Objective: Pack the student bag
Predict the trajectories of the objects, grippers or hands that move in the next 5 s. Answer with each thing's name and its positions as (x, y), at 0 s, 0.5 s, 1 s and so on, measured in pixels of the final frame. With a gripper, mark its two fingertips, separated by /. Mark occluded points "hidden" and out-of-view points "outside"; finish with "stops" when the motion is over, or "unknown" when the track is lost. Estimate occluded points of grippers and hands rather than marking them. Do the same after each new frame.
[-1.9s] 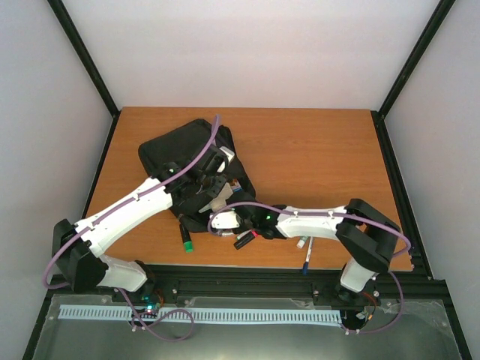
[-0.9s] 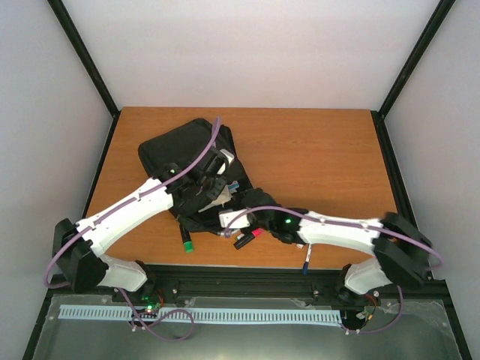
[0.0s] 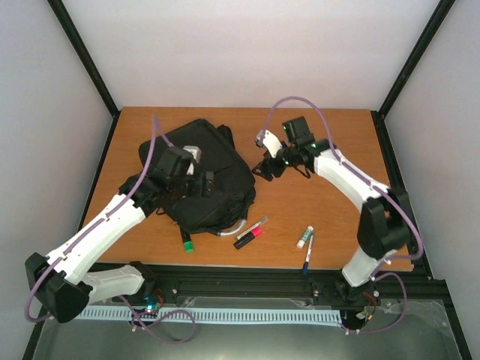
black backpack: (197, 174) (200, 173) (220, 167) (239, 163) (244, 165) stops
robot's left gripper: (186, 178)/(214, 180) (153, 204)/(177, 189) (174, 201)/(194, 189) (212, 187)/(232, 182) (197, 184)/(224, 180) (185, 188)/(213, 187) (200, 208)/(213, 208) (207, 208)/(218, 210) (199, 206)/(211, 207) (207, 209)/(216, 210) (214, 210)/(214, 210)
robot's right gripper: (253, 172)/(265, 156) (243, 174)/(251, 170) (246, 174)/(247, 173) (281, 168)/(282, 168) (302, 158)/(312, 156) (285, 147)/(296, 136) (261, 185)/(269, 174) stops

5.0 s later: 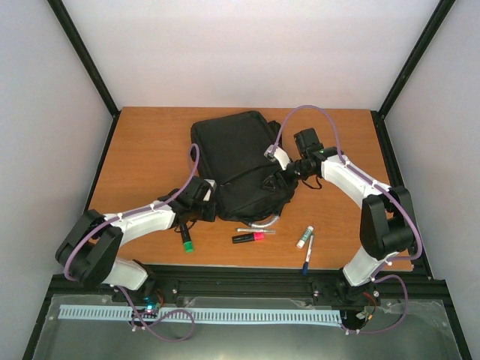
robot's left gripper: (214, 210)/(215, 210) (216, 213)/(216, 213) (236, 224)/(236, 224) (256, 220)/(256, 220) (273, 205)/(279, 209) (263, 197)/(274, 203) (244, 202)/(258, 205) (235, 207)/(251, 208) (232, 205)/(247, 205) stops
robot's right gripper: (261, 187)/(268, 177) (260, 189)/(268, 182) (259, 187)/(268, 180) (264, 181)/(272, 174) (289, 165)/(302, 159) (302, 185)/(317, 172) (292, 216)/(300, 205) (276, 215)/(283, 202) (277, 206)/(284, 197) stops

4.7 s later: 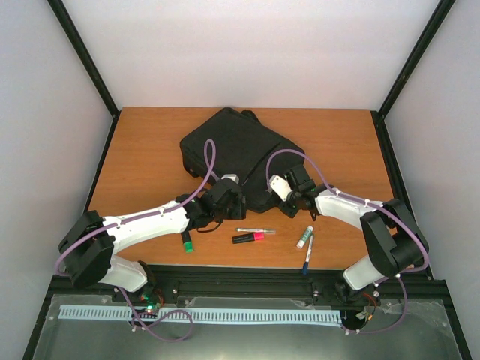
black backpack: (241, 158) (241, 158) (241, 158) (241, 158) (241, 158) (241, 158) (241, 158) (238, 161) (233, 165) (234, 167) (233, 161)
robot's left gripper: (232, 205)/(247, 205) (231, 206)/(247, 206) (232, 205)/(247, 206) (231, 206)/(247, 207) (233, 208)/(251, 204) (249, 209)/(260, 200) (259, 203)/(260, 202) (244, 205)/(245, 204) (228, 212)/(229, 211) (208, 209)/(208, 209) (194, 187)/(194, 187)
robot's right gripper: (280, 204)/(285, 198) (281, 203)/(285, 197) (282, 202)/(286, 197) (284, 204)/(285, 204) (280, 206)/(280, 205) (277, 207)/(277, 206) (278, 208)/(278, 208) (286, 205)/(286, 205) (298, 195)/(298, 194) (291, 206)/(291, 206) (271, 204)/(271, 204)

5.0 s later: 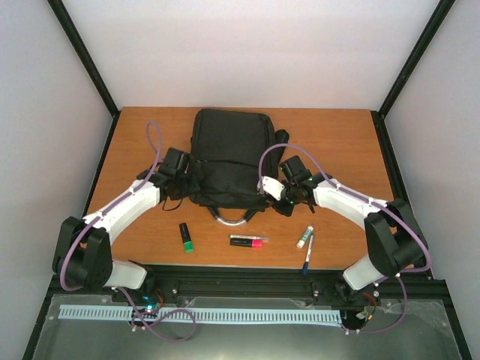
robot's left gripper: (194, 186)/(194, 186) (196, 187)/(197, 187) (198, 188)/(199, 188) (199, 188)/(201, 188) (217, 170)/(238, 178) (251, 174)/(265, 188) (261, 177)/(271, 191) (264, 183)/(264, 183) (261, 185)/(261, 186) (254, 174)/(269, 190) (211, 153)/(240, 165)
robot's right gripper: (271, 204)/(271, 204) (279, 197)/(279, 197) (283, 181)/(283, 181) (279, 169)/(279, 169) (277, 179)/(277, 179) (273, 184)/(274, 184) (273, 186)/(273, 186) (275, 184)/(275, 184) (273, 172)/(274, 172) (276, 166)/(283, 159) (282, 160)/(301, 141)

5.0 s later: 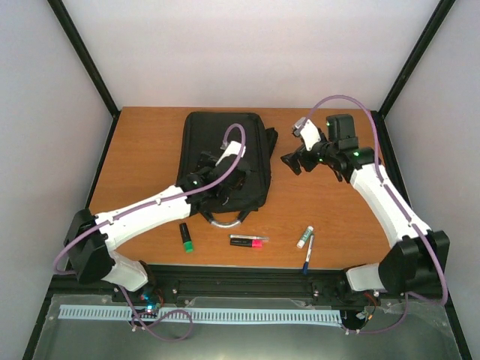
black backpack: (225, 163) (229, 162) (233, 161) (247, 159) (272, 159) stops
robot's left gripper: (208, 153)/(237, 165) (162, 147)/(185, 152) (183, 161)/(208, 157) (211, 155)/(234, 152) (236, 152)/(258, 152) (208, 137)/(233, 138) (244, 196)/(264, 210) (284, 232)/(298, 249) (298, 231)/(310, 245) (296, 233)/(304, 242) (274, 233)/(278, 238)
robot's right gripper: (283, 159)/(302, 140) (297, 161)/(320, 150) (291, 174)/(311, 161) (288, 179)/(306, 166) (287, 182)/(304, 169) (287, 182)/(304, 167) (294, 175)/(313, 163) (310, 162)/(335, 155) stops

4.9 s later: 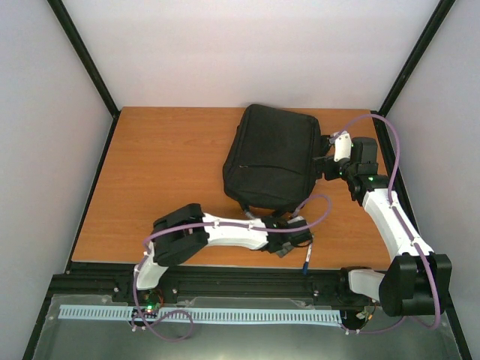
black backpack: (272, 159) (272, 159) (272, 159) (272, 159) (272, 159) (272, 159) (273, 159) (275, 160) (276, 166) (279, 168) (283, 165)
white and green glue stick: hidden hidden hidden (283, 218) (269, 207) (245, 188) (248, 178) (259, 177) (269, 173) (271, 166) (276, 160)
robot's left gripper: (278, 233)/(282, 238) (271, 237)/(277, 246) (272, 236)/(278, 243) (275, 233)/(278, 238) (265, 207)/(270, 211) (237, 189)/(242, 189) (249, 179)/(253, 179) (258, 182)/(261, 180) (269, 173)/(272, 171) (269, 166)/(272, 163) (275, 161)/(282, 154)
robot's right gripper: (313, 161)/(339, 154) (311, 162)/(337, 155) (310, 163)/(335, 156) (305, 168)/(326, 158) (295, 169)/(307, 157) (278, 175)/(287, 161) (280, 161)/(283, 156) (281, 156)/(282, 156) (281, 163)/(281, 162) (277, 166)/(277, 165) (288, 159)/(288, 159)

